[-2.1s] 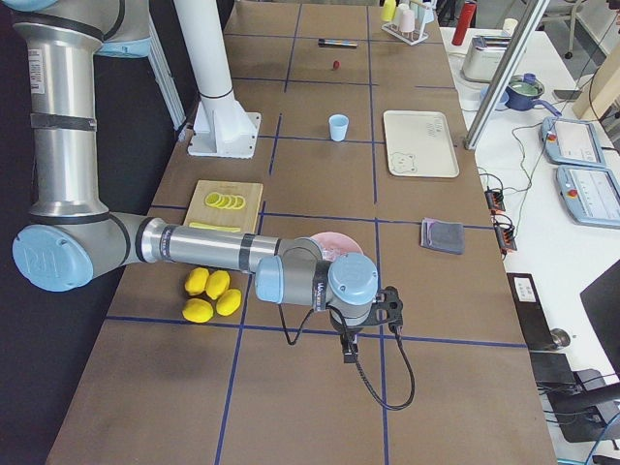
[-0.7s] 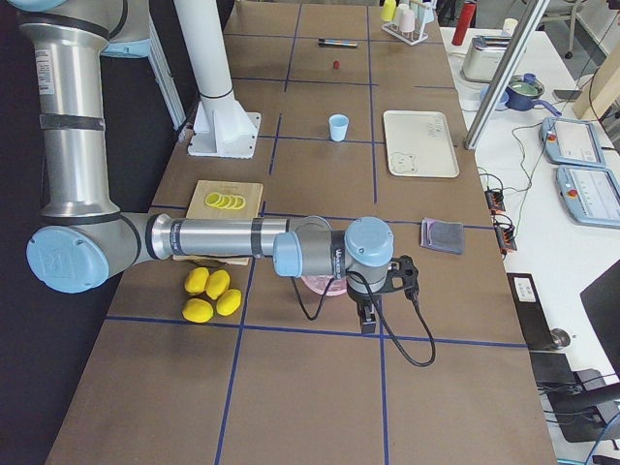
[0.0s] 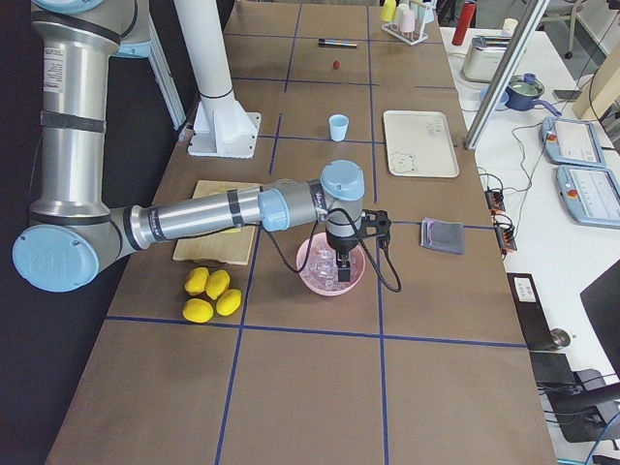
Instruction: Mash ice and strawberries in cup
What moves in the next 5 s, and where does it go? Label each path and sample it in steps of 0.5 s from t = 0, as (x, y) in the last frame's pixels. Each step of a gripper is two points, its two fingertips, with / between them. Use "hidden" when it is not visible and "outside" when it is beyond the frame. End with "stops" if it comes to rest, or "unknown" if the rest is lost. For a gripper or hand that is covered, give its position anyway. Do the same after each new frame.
clear ice cube: (329, 276) (329, 276) (329, 276) (329, 276) (329, 276) (329, 276) (329, 275) (329, 274) (331, 267) (341, 232) (351, 197)
robot's right gripper: (337, 247)/(338, 274) (325, 249)/(326, 271) (318, 254)/(320, 273) (317, 260)/(319, 278) (320, 261)/(322, 276) (322, 260)/(325, 276) (321, 264)/(324, 278) (321, 265)/(324, 278) (322, 267)/(324, 272) (324, 257)/(325, 263) (349, 196)/(350, 201)

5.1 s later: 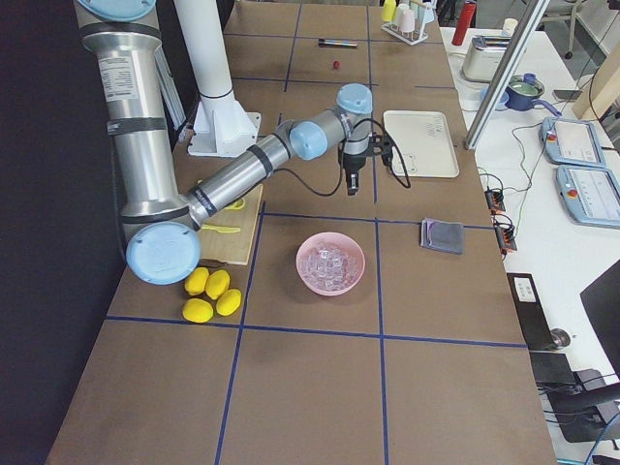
clear ice cube: (353, 194) (345, 151) (340, 121) (339, 120) (338, 118) (337, 116) hidden hidden hidden hidden hidden
robot's right gripper: (350, 188)/(351, 193) (344, 136)/(344, 140) (339, 115)/(339, 119) (336, 113)/(336, 116) (336, 113)/(336, 116) (339, 108)/(337, 118) (340, 109)/(338, 118) (342, 104)/(340, 117) (346, 102)/(344, 116) (349, 120)/(350, 137) (343, 169)/(346, 190)

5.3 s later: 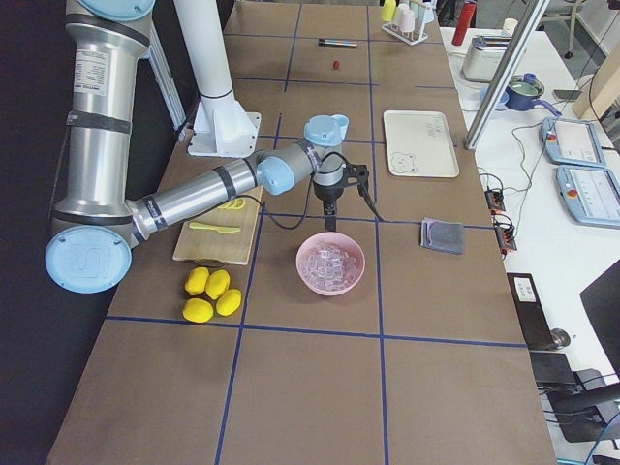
clear ice cube: (322, 264) (322, 264) (322, 264) (322, 264) (322, 264) (322, 261) (322, 259) (322, 244) (323, 215) (331, 165) (335, 132)
robot's right gripper: (332, 204)/(333, 229) (335, 232)/(330, 257) (331, 235)/(327, 259) (328, 238)/(323, 262) (327, 242)/(323, 263) (327, 245)/(324, 263) (327, 249)/(325, 261) (328, 245)/(327, 251) (327, 212)/(326, 218) (337, 164)/(337, 169) (331, 123)/(332, 127)

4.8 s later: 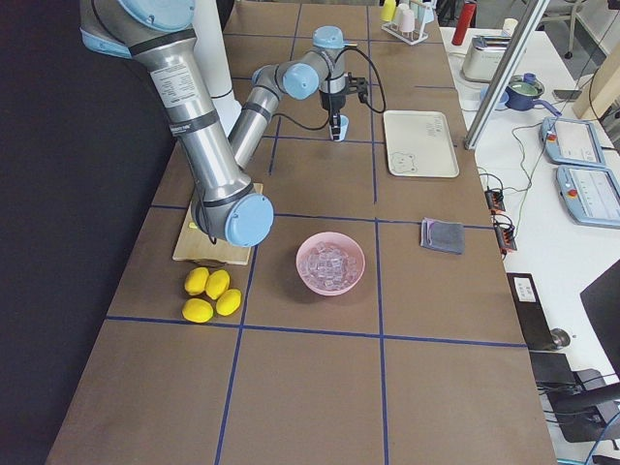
clear ice cube: (335, 139) (336, 125) (337, 115) (339, 112) hidden hidden hidden hidden hidden hidden hidden
robot's right gripper: (336, 135)/(336, 140) (330, 114)/(330, 118) (338, 112)/(338, 115) (339, 110)/(339, 113) (340, 111)/(340, 115) (340, 111)/(341, 115) (340, 108)/(342, 117) (342, 103)/(344, 116) (356, 99)/(357, 115) (355, 132)/(359, 151) (341, 187)/(349, 209)

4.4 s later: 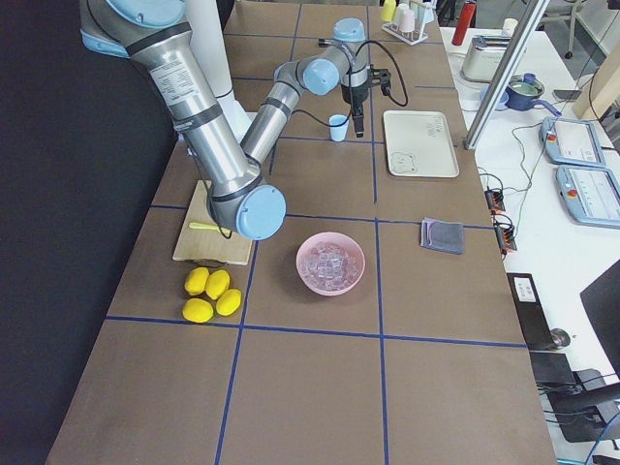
robot's right gripper: (358, 118)/(360, 137) (345, 171)/(352, 192) (338, 217)/(346, 240) (334, 239)/(343, 262) (330, 248)/(338, 267) (333, 253)/(339, 270) (329, 254)/(335, 270) (328, 254)/(334, 269) (331, 252)/(336, 268) (331, 254)/(336, 269) (332, 258)/(334, 266)

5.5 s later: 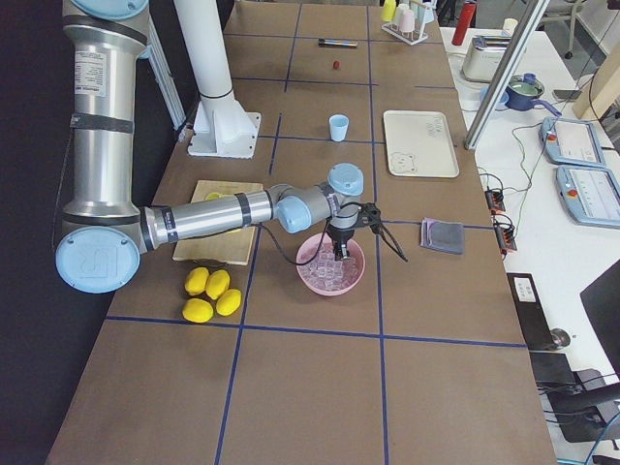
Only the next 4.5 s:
clear ice cube: (343, 259) (352, 214) (349, 180) (346, 149) (342, 119) (341, 117) (340, 116) (340, 115) hidden hidden
robot's right gripper: (336, 253)/(338, 259) (345, 211)/(346, 217) (346, 154)/(347, 159) (344, 118)/(344, 122) (340, 116)/(341, 120) (337, 115)/(338, 118) (338, 112)/(339, 115) stops

